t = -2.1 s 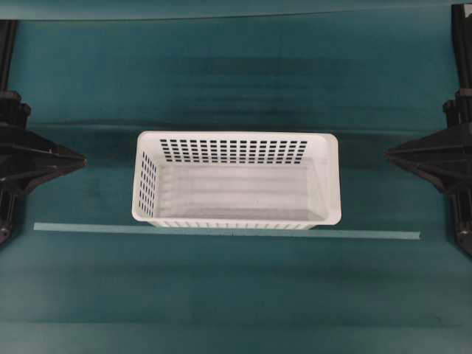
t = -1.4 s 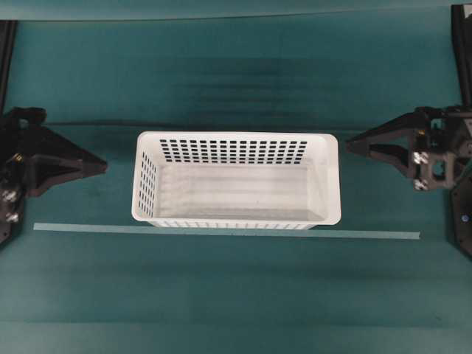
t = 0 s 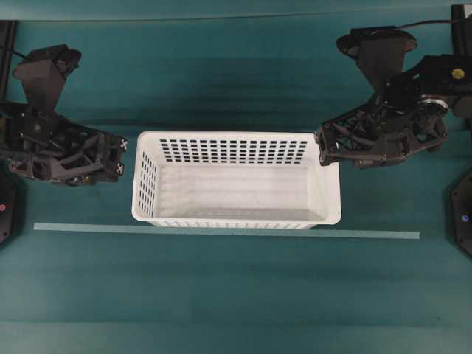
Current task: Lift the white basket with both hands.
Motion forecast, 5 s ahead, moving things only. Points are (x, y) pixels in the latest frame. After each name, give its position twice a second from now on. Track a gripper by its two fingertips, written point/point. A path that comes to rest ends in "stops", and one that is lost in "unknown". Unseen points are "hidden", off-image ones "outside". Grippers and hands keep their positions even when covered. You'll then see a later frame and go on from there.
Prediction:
white perforated plastic basket: (236, 180) (236, 180) (236, 180) (236, 180) (236, 180) (236, 180) (236, 180) (236, 180) (236, 178) (236, 167) (240, 147)
robot's left gripper: (124, 173)/(124, 173) (112, 173)/(144, 173) (121, 173)/(165, 173) (137, 179)/(181, 180) (142, 185)/(185, 184) (144, 186)/(187, 186) (154, 187)/(173, 187) (162, 187)/(167, 187) (162, 186)/(167, 186) (156, 174)/(162, 174) (152, 157)/(158, 157)
robot's right gripper: (350, 161)/(351, 161) (326, 166)/(342, 163) (304, 171)/(353, 169) (290, 182)/(336, 184) (291, 188)/(336, 189) (295, 190)/(341, 192) (302, 191)/(324, 193) (308, 192)/(316, 193) (308, 191)/(316, 192) (314, 182)/(323, 183) (323, 167)/(333, 168)

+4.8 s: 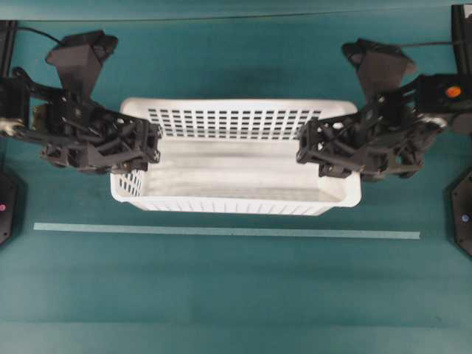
white perforated plastic basket: (237, 156) (245, 135) (248, 113) (246, 91) (244, 68) (246, 57) (249, 56) (249, 60) (238, 91) (236, 127) (235, 156)
robot's left gripper: (151, 162)/(157, 162) (152, 148)/(159, 148) (148, 125)/(155, 125) (133, 93)/(140, 93) (108, 66)/(116, 68) (106, 58)/(115, 60) (107, 57)/(116, 59) (115, 65)/(123, 67) (127, 105)/(134, 107) (146, 141)/(152, 142) (155, 161)/(160, 162)
robot's right gripper: (318, 174)/(327, 174) (335, 159)/(346, 160) (353, 136)/(365, 136) (362, 106)/(375, 106) (372, 78)/(386, 77) (376, 75)/(391, 74) (377, 70)/(392, 69) (375, 78)/(390, 77) (346, 117)/(358, 116) (336, 152)/(347, 150) (320, 181)/(330, 180)

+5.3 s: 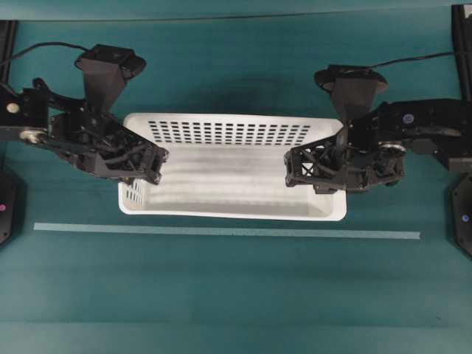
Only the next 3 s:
white perforated plastic basket: (232, 167) (236, 176) (237, 179) (237, 178) (237, 176) (239, 179) (240, 183)
robot's left gripper: (156, 167)/(161, 168) (164, 177)/(169, 178) (166, 181)/(171, 182) (167, 182)/(172, 183) (166, 181)/(178, 184) (158, 179)/(198, 191) (144, 173)/(185, 183)
robot's right gripper: (311, 189)/(320, 188) (310, 199)/(319, 198) (310, 200)/(319, 200) (309, 201)/(317, 200) (291, 202)/(322, 199) (284, 197)/(326, 192) (293, 175)/(335, 174)

